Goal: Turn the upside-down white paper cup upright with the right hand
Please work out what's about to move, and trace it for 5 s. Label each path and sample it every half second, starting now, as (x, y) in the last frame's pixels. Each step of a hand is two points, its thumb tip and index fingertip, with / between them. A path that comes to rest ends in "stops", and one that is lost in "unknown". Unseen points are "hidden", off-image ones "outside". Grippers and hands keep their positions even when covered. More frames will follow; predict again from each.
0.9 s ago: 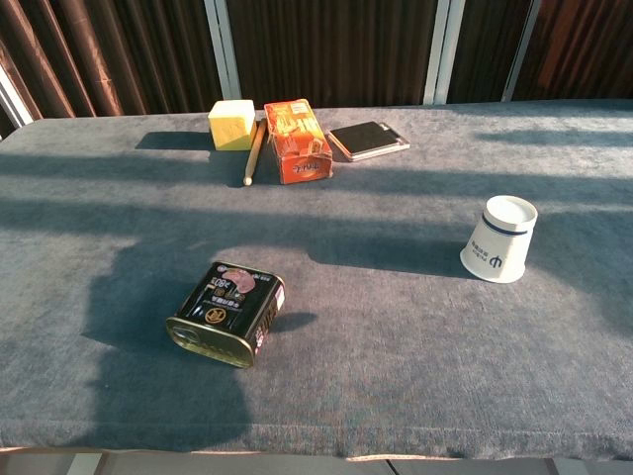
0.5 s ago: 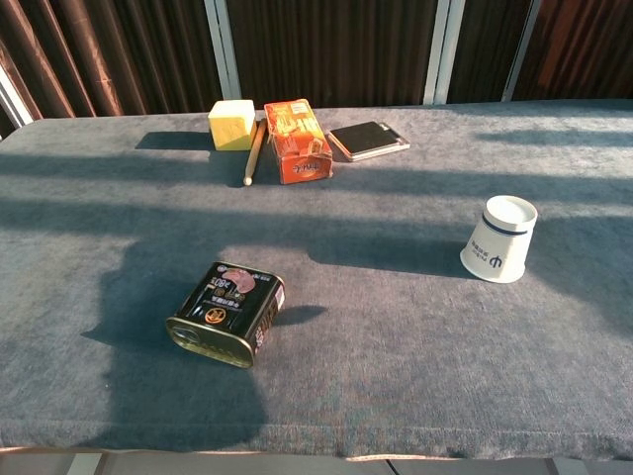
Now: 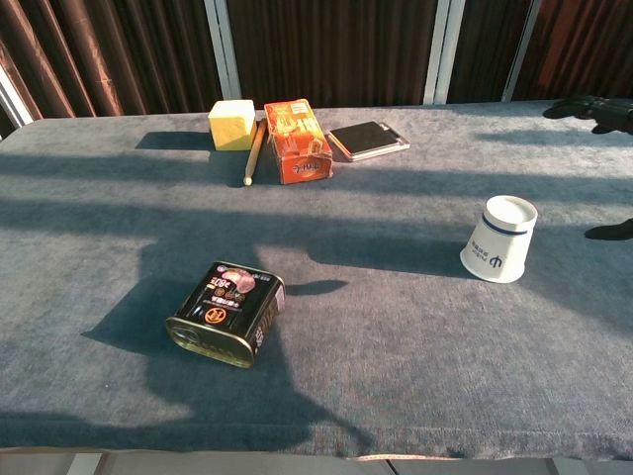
white paper cup: (500, 239) (500, 239) (499, 239) (496, 227) (480, 240) (493, 267) (510, 277) (513, 278) (507, 280) (488, 257) (481, 251)
right five-fingered robot hand: (587, 235)/(545, 115) (524, 246)/(483, 164) (508, 253)/(483, 200) (501, 242)/(485, 194) (492, 249)/(471, 208) (505, 281)/(471, 237) (532, 283)/(478, 206) (539, 299)/(473, 228) (521, 307)/(475, 250) (494, 290)/(464, 229) (489, 284)/(461, 224)

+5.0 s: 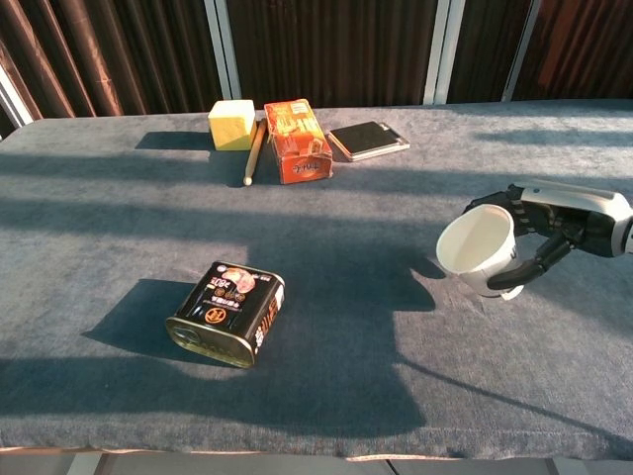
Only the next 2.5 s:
white paper cup: (481, 251) (480, 273) (489, 278) (513, 279) (532, 279) (532, 279)
right five-fingered robot hand: (489, 284)/(461, 224) (491, 306)/(446, 252) (501, 313)/(449, 259) (524, 318)/(462, 249) (561, 316)/(484, 206) (605, 284)/(524, 148)

